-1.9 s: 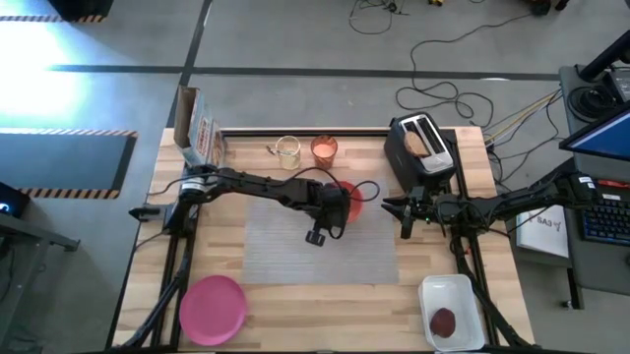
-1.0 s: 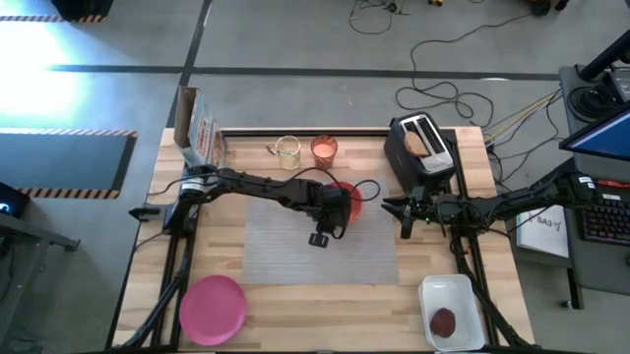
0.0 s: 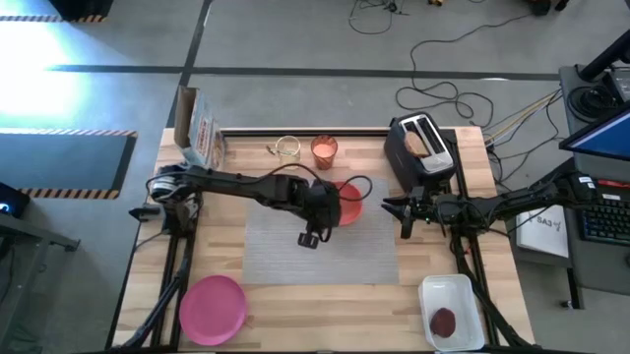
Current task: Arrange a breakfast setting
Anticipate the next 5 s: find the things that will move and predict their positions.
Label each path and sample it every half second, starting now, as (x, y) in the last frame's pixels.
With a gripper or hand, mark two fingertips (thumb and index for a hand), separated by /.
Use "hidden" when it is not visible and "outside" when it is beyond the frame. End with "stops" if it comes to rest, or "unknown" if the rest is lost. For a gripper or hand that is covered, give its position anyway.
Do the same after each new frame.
robot's left gripper: (331, 220)/(329, 226) (312, 221)/(311, 228) (276, 235)/(277, 241) (257, 260)/(261, 266) (245, 290)/(252, 297) (251, 301)/(260, 305) (247, 309)/(257, 311) (248, 309)/(258, 309) (253, 316)/(263, 316) (243, 311)/(253, 312) (241, 308)/(250, 311)

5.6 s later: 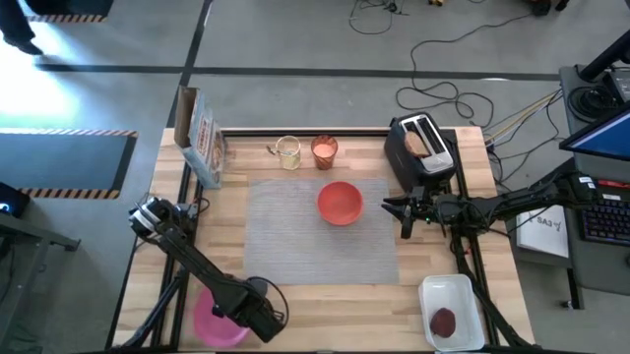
pink plate: (222, 314) (248, 282) (273, 251) (284, 238) (293, 229) (299, 222) stops
robot's left gripper: (254, 322)/(255, 322) (275, 309)/(275, 309) (297, 266)/(298, 267) (308, 249)/(308, 249) (315, 242)/(315, 242) (312, 246)/(313, 249) (314, 247)/(319, 254) (312, 234)/(317, 242) (293, 215)/(299, 224) (272, 204)/(280, 211) (273, 204)/(282, 209)

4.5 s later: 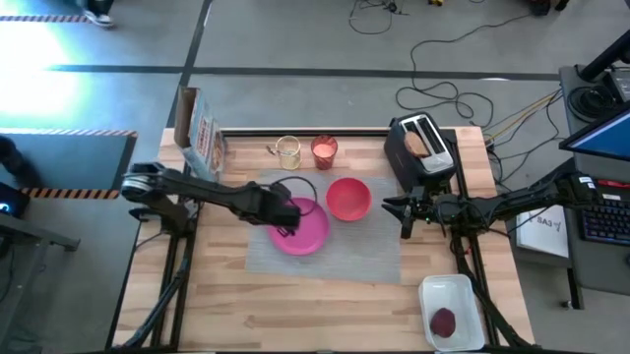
hand on the left: outside outside outside outside outside outside outside outside outside (53, 95)/(69, 100) (135, 95)/(148, 101)
hand on the right: outside outside outside outside outside outside outside outside (35, 45)/(54, 47) (109, 47)/(120, 46) (163, 44)/(172, 43)
robot's left gripper: (272, 204)/(280, 211) (273, 204)/(282, 209) (260, 204)/(270, 207) (234, 203)/(247, 203) (209, 199)/(223, 197) (202, 195)/(216, 191) (197, 192)/(215, 185) (202, 182)/(219, 175) (212, 176)/(229, 170) (219, 174)/(236, 168) (214, 178)/(231, 174)

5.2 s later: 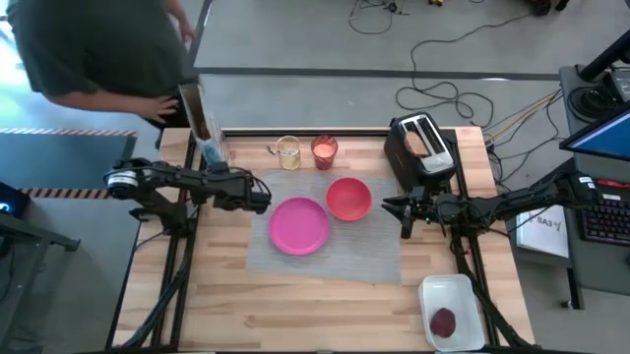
blue cereal box: (207, 136) (210, 135) (210, 135) (208, 136) (206, 134) (205, 129) (207, 131) (212, 137) (217, 152) (216, 162) (221, 166)
hand on the left: (168, 95)/(179, 101) (182, 97)/(192, 104) (185, 85)/(195, 91) (164, 70)/(176, 77) (135, 62)/(148, 69) (123, 54)/(134, 59) (135, 25)/(142, 32) (141, 1)/(143, 12) outside outside outside
hand on the right: (184, 42)/(193, 42) (238, 58)/(247, 60) (262, 58)/(271, 61) (252, 54)/(261, 57) (227, 48)/(236, 50) (177, 21)/(187, 23) (139, 5)/(146, 6) outside outside outside outside
robot's left gripper: (210, 180)/(228, 175) (208, 175)/(225, 169) (215, 177)/(233, 171) (215, 176)/(234, 170) (212, 168)/(229, 161) (211, 164)/(228, 157) (215, 162)/(227, 158) (223, 171)/(234, 167) (227, 190)/(238, 187) (220, 204)/(232, 202) (221, 208)/(233, 206)

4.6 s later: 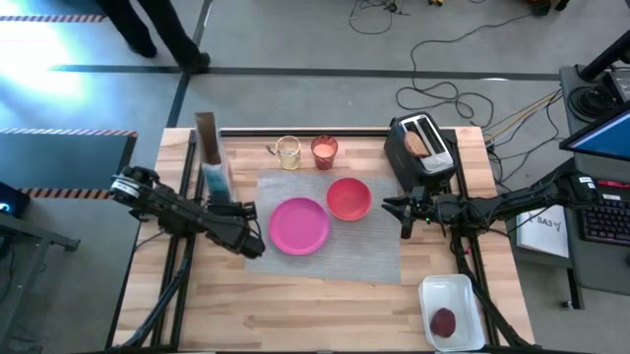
blue cereal box: (216, 164) (222, 166) (244, 166) (265, 174) (282, 192) (289, 211) (292, 215) (295, 218) (298, 222) (300, 222) (309, 220)
robot's left gripper: (219, 205)/(231, 203) (224, 208)/(236, 207) (236, 207)/(248, 209) (241, 201)/(252, 209) (247, 213)/(255, 224) (254, 229)/(261, 241) (257, 235)/(262, 247) (260, 233)/(265, 243) (265, 234)/(272, 242) (268, 233)/(276, 239) (277, 233)/(285, 238)

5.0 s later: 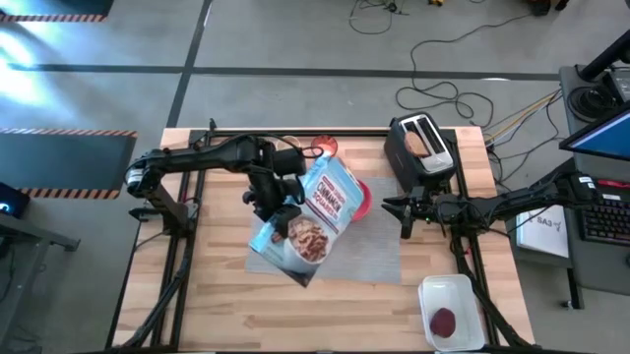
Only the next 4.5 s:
robot's left gripper: (277, 233)/(285, 238) (280, 232)/(289, 234) (280, 231)/(289, 231) stops

